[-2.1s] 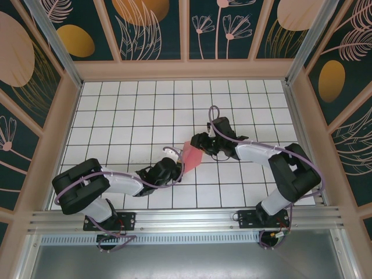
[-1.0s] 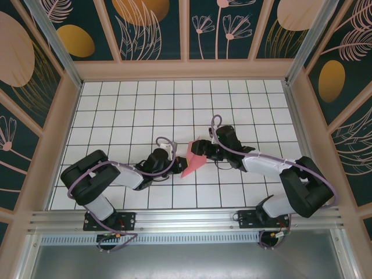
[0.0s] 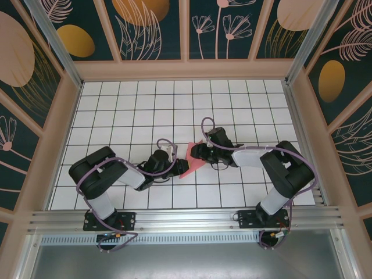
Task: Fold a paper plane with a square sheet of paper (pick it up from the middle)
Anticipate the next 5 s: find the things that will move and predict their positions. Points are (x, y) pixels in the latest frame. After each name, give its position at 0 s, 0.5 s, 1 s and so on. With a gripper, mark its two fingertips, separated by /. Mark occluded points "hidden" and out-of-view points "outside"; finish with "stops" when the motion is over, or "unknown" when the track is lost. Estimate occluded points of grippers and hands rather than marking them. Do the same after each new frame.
robot's left gripper: (187, 165)/(190, 165) (184, 165)/(188, 165) (182, 165)/(185, 165) (182, 167)/(183, 167) (179, 164)/(183, 164) (183, 158)/(188, 158) (186, 159)/(189, 158) (183, 159)/(185, 158) stops

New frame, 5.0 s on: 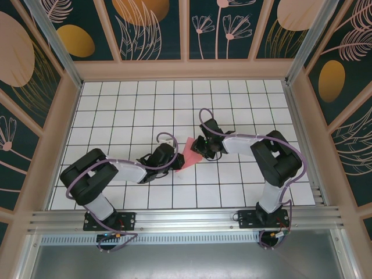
robot's left gripper: (181, 159)/(183, 158) (185, 157)/(188, 157) (187, 161)/(190, 160) (183, 159)/(186, 159) stops
robot's right gripper: (195, 151)/(200, 154) (194, 151)/(199, 154) (194, 150)/(199, 154) (194, 150)/(199, 154) (194, 150)/(199, 154) (194, 150)/(199, 154) (192, 149)/(199, 152) (198, 140)/(203, 143) (192, 152)/(192, 152) (189, 157)/(189, 157) (188, 155)/(188, 156)

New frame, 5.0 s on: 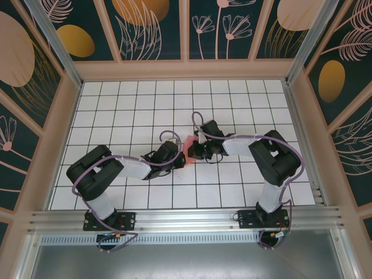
robot's right gripper: (188, 155)/(188, 156) (187, 150)/(187, 150) (188, 154)/(188, 155) (189, 153)/(189, 153) (194, 146)/(195, 146) (197, 143)/(197, 143) (208, 130)/(209, 130) (193, 142)/(193, 142) (190, 148)/(190, 148) stops

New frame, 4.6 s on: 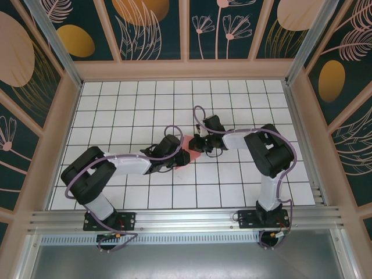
robot's left gripper: (186, 158)/(189, 158) (183, 161)/(185, 161) (180, 162)/(182, 162) (177, 167)/(178, 167) (177, 161)/(177, 161) (178, 161)/(178, 161) (178, 163)/(178, 163) stops
robot's right gripper: (189, 148)/(189, 148) (189, 148)/(189, 148) (188, 147)/(188, 148) (188, 147)/(188, 147) (188, 147)/(188, 147) (187, 147)/(188, 147) (187, 147)/(188, 147) (182, 155)/(183, 155) (182, 156)/(183, 156) (192, 142)/(192, 142) (187, 146)/(188, 146)

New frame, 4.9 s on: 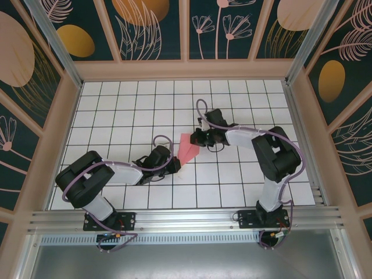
pink folded paper: (188, 148) (186, 148) (185, 148) (186, 148) (186, 148) (185, 147) (185, 147) (184, 138) (182, 132) (178, 131) (173, 132)
robot's left gripper: (179, 165)/(180, 165) (180, 165)/(180, 165) (179, 170)/(179, 170) (172, 158)/(178, 158) (169, 153)/(178, 151) (172, 155)/(178, 153) (173, 155)/(178, 153) (168, 151)/(178, 145) (176, 145)/(181, 141) (178, 142)/(179, 141) (169, 139)/(169, 139)
robot's right gripper: (191, 142)/(191, 142) (185, 153)/(185, 153) (183, 152)/(184, 152) (183, 144)/(188, 145) (189, 141)/(196, 144) (187, 143)/(191, 145) (184, 145)/(185, 146) (183, 133)/(183, 133) (181, 129)/(181, 130) (182, 130)/(182, 130) (193, 128)/(202, 131)

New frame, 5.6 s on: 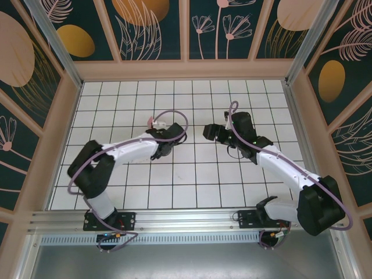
pink folded paper: (159, 133) (162, 138) (165, 143) (164, 142) (166, 145) (175, 151) stops
robot's left gripper: (153, 143)/(154, 143) (162, 148)/(171, 149) (146, 137)/(164, 132) (134, 155)/(149, 145) (145, 154)/(156, 145) (155, 159)/(162, 152) (161, 157)/(168, 150) (162, 157)/(171, 151) (167, 155)/(172, 151) (169, 154)/(170, 153) (166, 150)/(167, 150)
robot's right gripper: (205, 130)/(219, 134) (211, 132)/(225, 136) (183, 132)/(194, 133) (163, 144)/(169, 144) (167, 148)/(171, 148) (176, 154)/(180, 153) (177, 154)/(181, 153) (177, 154)/(181, 153) (177, 154)/(181, 153) (179, 153)/(183, 152) (183, 152)/(193, 149)

